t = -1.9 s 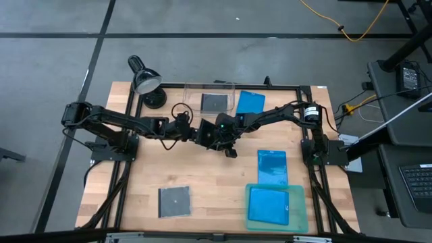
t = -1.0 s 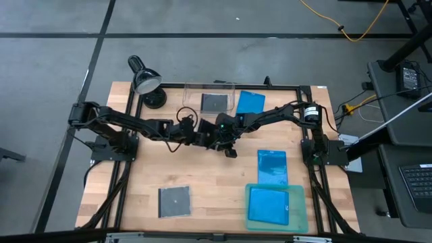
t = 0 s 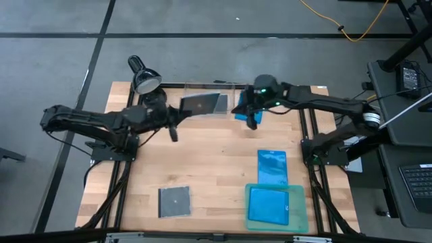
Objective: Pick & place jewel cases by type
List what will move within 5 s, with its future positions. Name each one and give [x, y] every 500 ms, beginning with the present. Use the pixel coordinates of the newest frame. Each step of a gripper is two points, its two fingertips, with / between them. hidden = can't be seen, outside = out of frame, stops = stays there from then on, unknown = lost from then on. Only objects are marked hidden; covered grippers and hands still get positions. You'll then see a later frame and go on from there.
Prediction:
black CD jewel case: [200, 105] [190, 113] [196, 123] [199, 125] [194, 113] [193, 101] [201, 91] [209, 88] [212, 91] [213, 95] [216, 98]
robot's left gripper: [191, 111]/[191, 112] [182, 113]/[182, 114] [179, 120]/[180, 121] [186, 126]/[186, 126] [181, 116]/[181, 117] [189, 118]/[189, 118] [193, 97]/[194, 97] [203, 93]/[203, 93] [208, 96]/[209, 96] [210, 100]/[210, 100] [213, 104]/[213, 104]
robot's right gripper: [232, 112]/[232, 112] [241, 101]/[241, 101] [240, 103]/[240, 102] [240, 103]/[240, 102] [241, 103]/[241, 103] [240, 106]/[240, 106] [241, 116]/[241, 116] [243, 120]/[243, 120] [244, 121]/[244, 120] [245, 117]/[245, 116] [246, 117]/[245, 116]

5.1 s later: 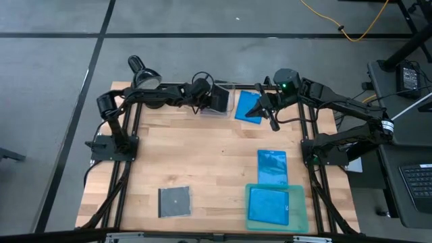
black CD jewel case: [174, 202] [174, 202] [174, 202] [174, 202] [174, 202] [174, 202] [174, 202] [177, 199] [186, 185] [197, 159] [201, 148]
robot's left gripper: [214, 105]/[215, 105] [213, 105]/[216, 105] [206, 104]/[211, 105] [196, 95]/[201, 96] [202, 117]/[204, 119] [182, 167]/[182, 167] [169, 194]/[169, 194] [171, 203]/[171, 203] [185, 186]/[185, 186] [194, 161]/[194, 161] [200, 145]/[200, 145]
robot's right gripper: [246, 117]/[246, 116] [246, 118]/[246, 117] [246, 118]/[246, 117] [247, 118]/[246, 118] [246, 117]/[246, 116] [245, 120]/[245, 119] [238, 126]/[238, 126] [237, 128]/[237, 128] [238, 130]/[238, 130] [239, 133]/[239, 132] [239, 134]/[239, 133]

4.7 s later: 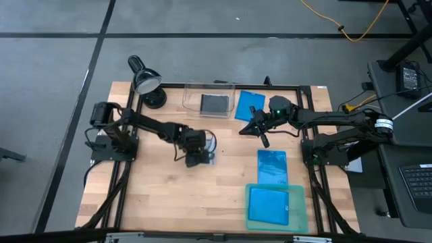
black CD jewel case: [200, 151] [202, 147] [203, 144] [203, 143] [203, 143] [203, 143] [207, 143] [207, 143] [208, 142] [210, 140] [212, 139]
robot's left gripper: [197, 153]/[197, 153] [204, 144]/[204, 144] [191, 133]/[191, 133] [184, 142]/[184, 142] [184, 141]/[189, 143] [183, 143]/[189, 144] [191, 146]/[197, 147] [194, 146]/[199, 147] [196, 142]/[201, 143] [198, 140]/[203, 140] [201, 138]/[205, 139]
robot's right gripper: [239, 134]/[239, 133] [240, 134]/[240, 133] [241, 129]/[241, 129] [237, 141]/[237, 141] [227, 145]/[227, 144] [223, 145]/[223, 145] stops

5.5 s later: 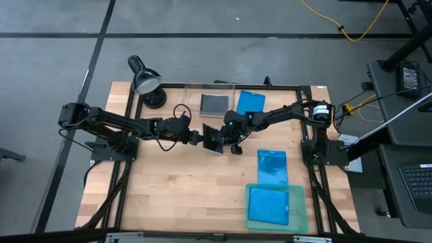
black CD jewel case: [213, 139] [213, 139] [214, 139] [213, 138] [211, 139] [208, 135] [204, 123] [199, 114] [186, 113] [180, 114] [187, 111]
robot's left gripper: [202, 138]/[206, 139] [204, 137]/[208, 138] [208, 142]/[212, 143] [207, 138]/[212, 139] [203, 140]/[206, 141] [203, 139]/[204, 139] [201, 127]/[201, 128] [187, 116]/[188, 117] [179, 114]/[179, 115] [170, 109]/[171, 110] [176, 104]/[176, 105]
robot's right gripper: [223, 145]/[223, 145] [223, 145]/[223, 145] [223, 145]/[223, 145] [223, 145]/[223, 145] [223, 145]/[223, 145] [227, 142]/[227, 141] [235, 116]/[235, 116] [251, 101]/[251, 101] stops

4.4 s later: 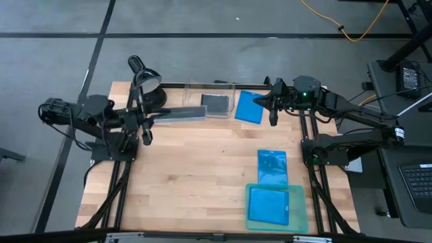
black CD jewel case: [179, 115] [186, 111] [193, 108] [185, 94] [189, 96] [200, 105] [206, 94] [214, 93] [216, 95] [217, 98] [214, 101]
robot's left gripper: [171, 111]/[171, 113] [174, 104]/[175, 105] [179, 108]/[179, 109] [175, 98]/[176, 99] [184, 114]/[184, 115] [189, 111]/[189, 112] [201, 98]/[201, 98] [208, 94]/[208, 94] [209, 99]/[210, 100] [211, 100]/[214, 100] [211, 99]/[215, 100]

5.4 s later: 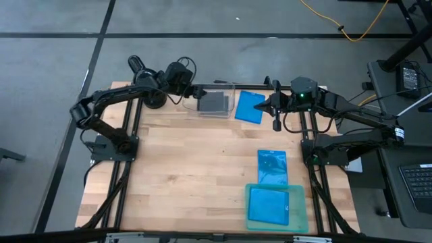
blue Blu-ray case: [250, 107] [250, 107] [250, 107] [248, 111] [245, 120] [239, 138] [230, 151] [228, 153] stops
robot's left gripper: [202, 93]/[207, 94] [203, 95]/[208, 98] [206, 103]/[211, 107] [206, 103]/[211, 107] [207, 104]/[211, 109] [207, 107]/[211, 113] [202, 119]/[206, 125] [201, 127]/[204, 133] [200, 126]/[204, 132] [193, 126]/[198, 131] [195, 136]/[201, 141]
robot's right gripper: [254, 108]/[254, 108] [247, 104]/[247, 104] [244, 110]/[244, 110] [247, 118]/[247, 118] [241, 133]/[241, 133] [237, 151]/[237, 150] [225, 166]/[225, 166] [224, 156]/[224, 156] [232, 144]/[232, 144] [243, 145]/[243, 145] [243, 147]/[243, 146]

